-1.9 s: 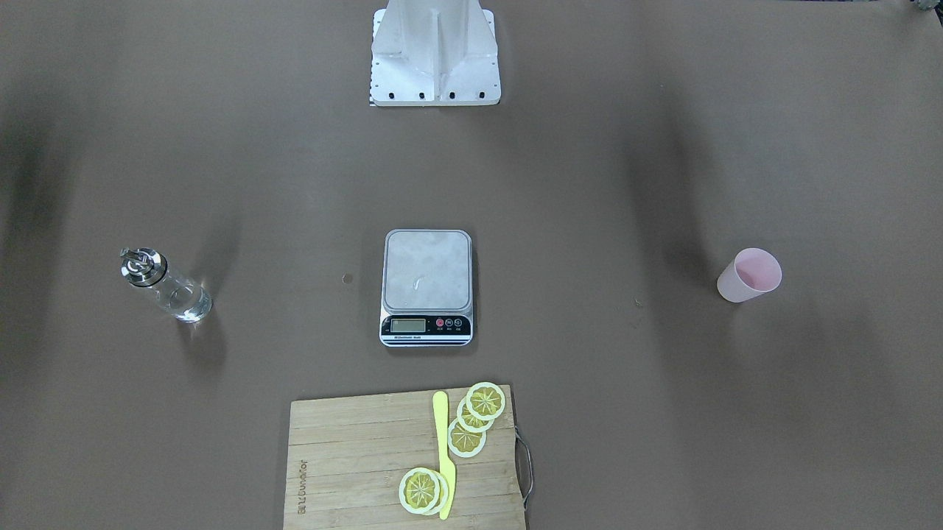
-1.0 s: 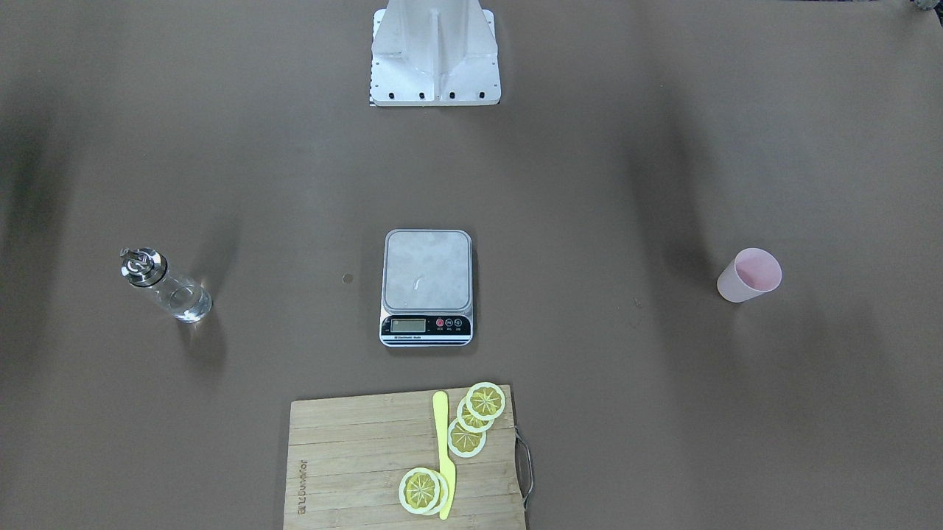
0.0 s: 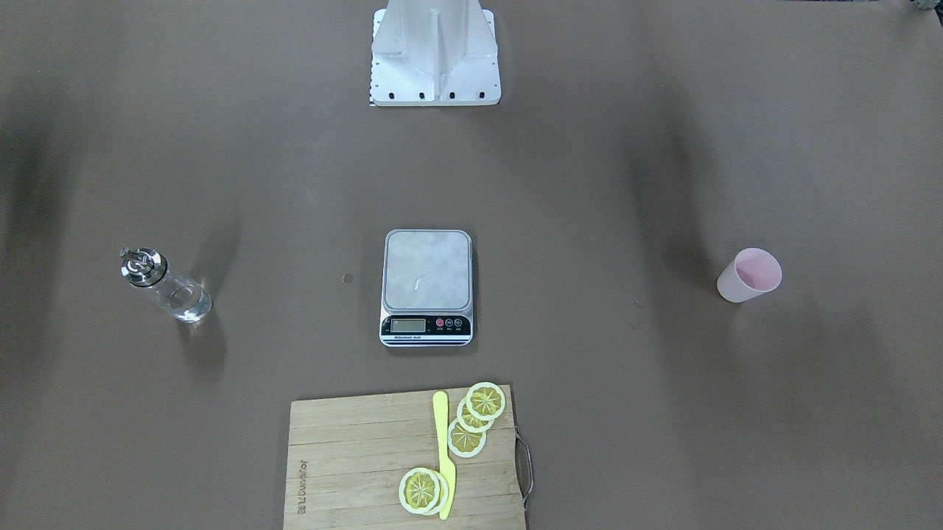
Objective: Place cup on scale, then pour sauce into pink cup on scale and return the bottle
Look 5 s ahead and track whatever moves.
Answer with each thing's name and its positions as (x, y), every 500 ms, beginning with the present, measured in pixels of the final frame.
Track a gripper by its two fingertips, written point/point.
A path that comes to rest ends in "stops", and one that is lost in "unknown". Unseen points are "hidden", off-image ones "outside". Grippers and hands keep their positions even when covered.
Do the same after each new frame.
pink plastic cup: (748, 275) (748, 275) (748, 275) (748, 275) (748, 275) (748, 275) (748, 275) (748, 275) (738, 269) (721, 259) (641, 248)
robot's left gripper: outside outside outside outside/(900, 219) (856, 250)/(808, 257) (814, 264)/(769, 270) (794, 266)/(754, 271) (782, 268)/(749, 272) (764, 268)/(762, 269) (744, 256)/(742, 256) (670, 244)/(669, 244)

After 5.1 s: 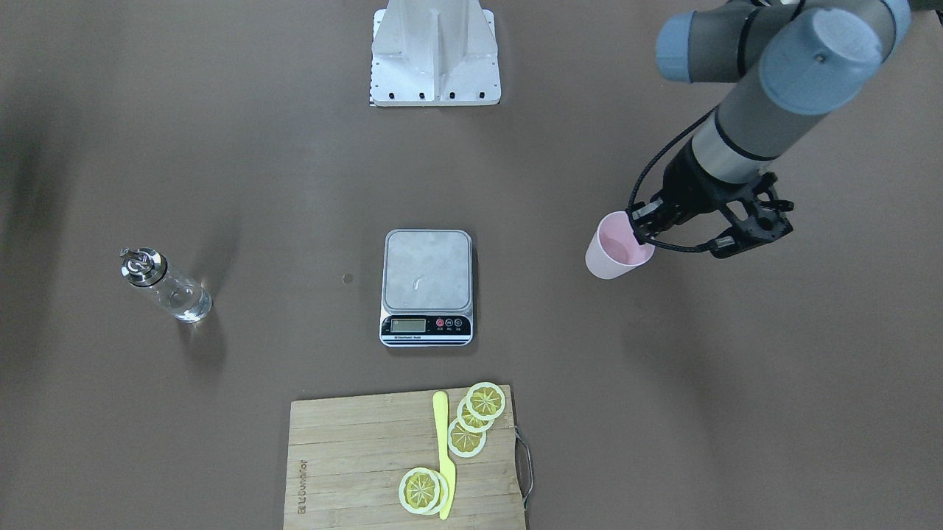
pink plastic cup: (619, 246) (541, 251) (464, 256) (438, 256) (433, 254) stops
robot's left gripper: (642, 239)/(641, 240) (535, 232)/(533, 233) (469, 249)/(468, 249) (452, 246)/(450, 247) (450, 241)/(444, 244) (468, 232)/(427, 248) (483, 218)/(433, 235) (508, 210)/(458, 227) (520, 214)/(471, 232) (534, 216)/(485, 234) (541, 217)/(493, 236)
robot's right gripper: outside outside outside outside outside outside outside outside outside outside (43, 185)/outside

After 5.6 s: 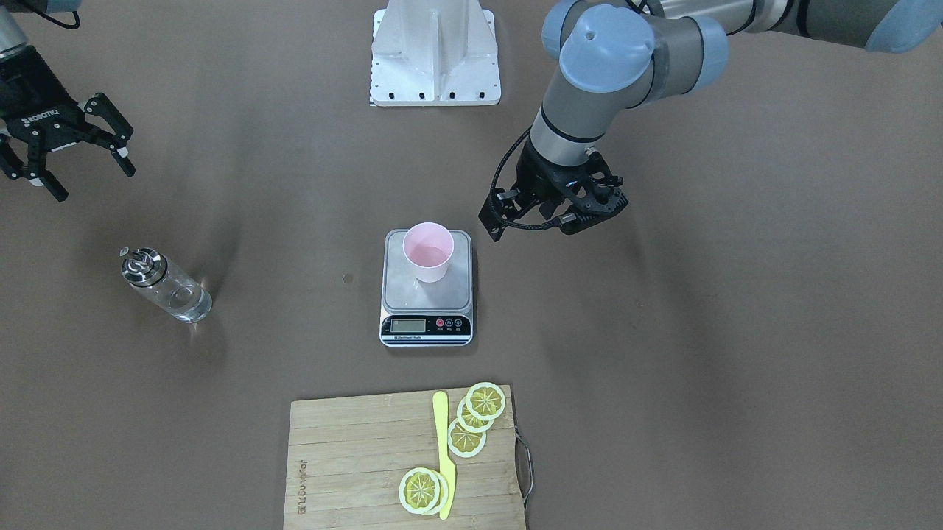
robot's right gripper: (131, 175)/(67, 197) (169, 190)/(108, 207) (178, 217)/(119, 234) (197, 234)/(138, 250) (201, 253)/(145, 268) (206, 263)/(150, 278) (203, 271)/(147, 286) (204, 283)/(147, 297) (204, 290)/(147, 304) (204, 299)/(159, 310) (201, 302)/(158, 313)

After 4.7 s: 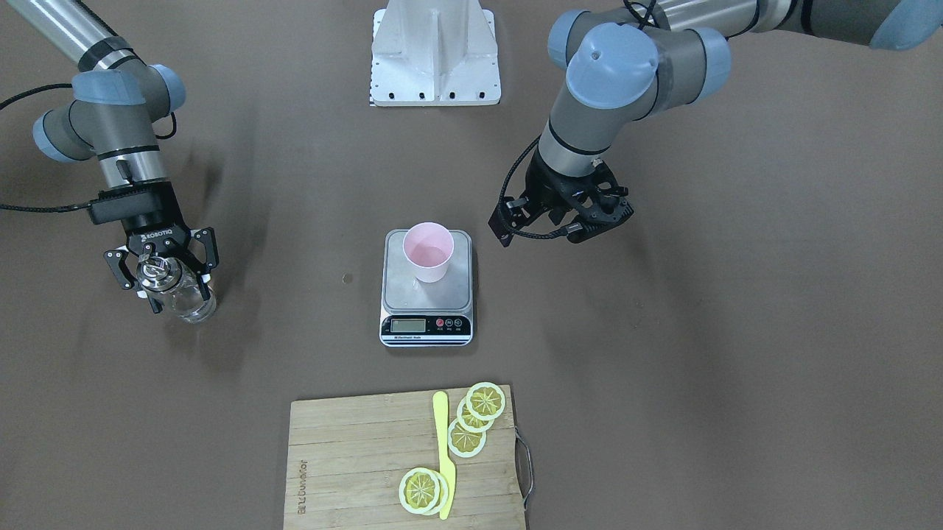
clear glass bottle with metal spout: (178, 290) (171, 295) (178, 307) (195, 323) (207, 333) (238, 322) (269, 311) (288, 293) (302, 274) (306, 269) (310, 266)
robot's left gripper: (551, 222)/(504, 241) (551, 222)/(504, 241) (551, 222)/(504, 241) (551, 222)/(504, 241) (565, 229)/(515, 245) (684, 258)/(626, 265) (857, 277)/(785, 277) (923, 272)/(850, 278) (934, 273)/(862, 280) outside/(918, 279) outside/(935, 279)
robot's right gripper: (204, 300)/(161, 311) (196, 306)/(152, 317) (202, 318)/(157, 329) (224, 337)/(177, 349) (232, 351)/(181, 361) (240, 355)/(190, 366) (284, 336)/(242, 343) (317, 307)/(288, 306) (314, 295)/(292, 289) (310, 293)/(293, 285) (318, 286)/(306, 275)

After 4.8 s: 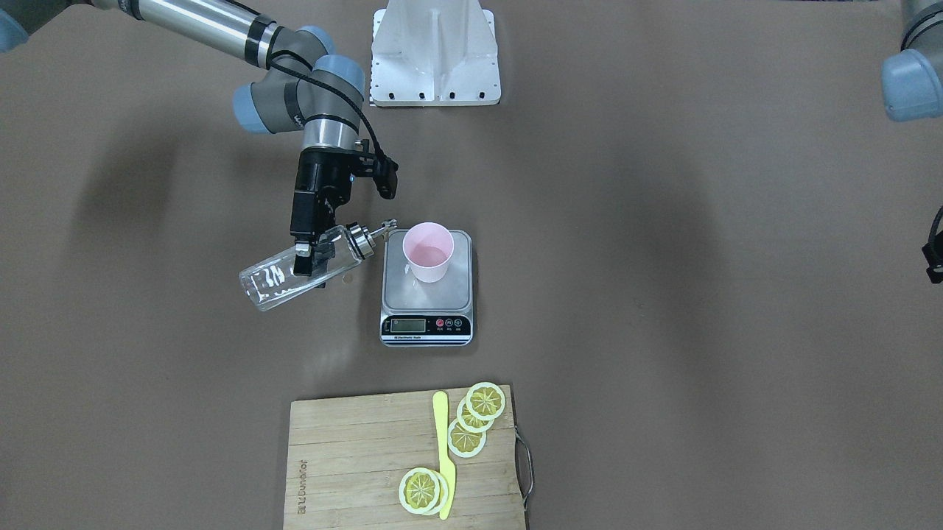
clear glass bottle with metal spout: (308, 266) (313, 264) (318, 261) (318, 261) (315, 262) (316, 262) (322, 263) (321, 267) (282, 286) (203, 307) (124, 328)
robot's left gripper: outside/(933, 279) outside/(935, 280) outside/(935, 282) outside/(934, 282) outside/(933, 282) outside/(933, 282) outside/(933, 281) outside/(935, 278) outside outside outside
robot's right gripper: (314, 289)/(301, 279) (326, 282)/(318, 270) (324, 282)/(318, 270) (316, 287)/(311, 274) (314, 287)/(310, 274) (319, 285)/(312, 272) (333, 286)/(315, 274) (340, 290)/(309, 283) (303, 309)/(258, 310) (233, 337)/(177, 344) (153, 356)/(95, 363)

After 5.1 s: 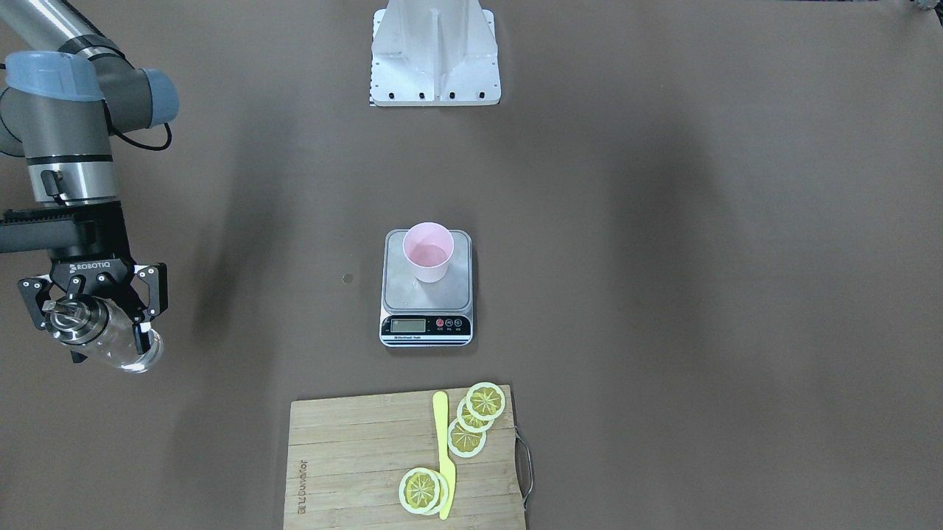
clear glass bottle with metal spout: (105, 333) (83, 333) (61, 334) (53, 335) stops
robot's right gripper: (140, 353)/(84, 360) (103, 341)/(55, 347) (87, 349)/(41, 352) (81, 355)/(35, 355) stops

